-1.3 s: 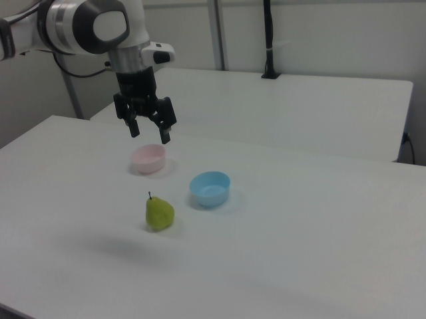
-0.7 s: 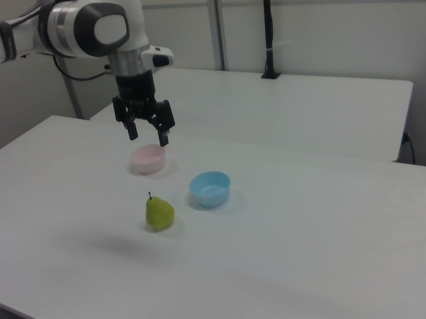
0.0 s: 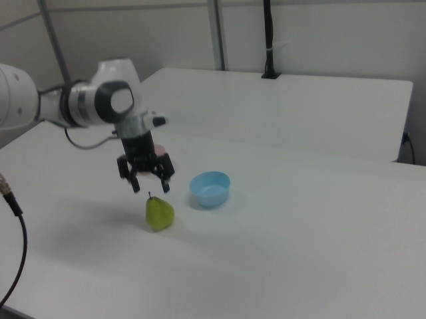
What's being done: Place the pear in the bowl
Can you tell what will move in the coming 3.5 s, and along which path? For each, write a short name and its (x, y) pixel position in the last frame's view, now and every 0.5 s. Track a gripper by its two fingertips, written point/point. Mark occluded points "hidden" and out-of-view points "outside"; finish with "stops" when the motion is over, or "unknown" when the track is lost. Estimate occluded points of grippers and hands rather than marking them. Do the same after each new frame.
green pear: (160, 213) (159, 197) (159, 181) (156, 167) (150, 157) (143, 147) (143, 154) (148, 152)
gripper: (167, 191)/(140, 192) (175, 214)/(148, 217) (175, 207)/(153, 210) (166, 152)/(144, 152) (156, 140)/(137, 137) (153, 151)/(136, 148) (155, 156)/(136, 153) (154, 137)/(133, 132)

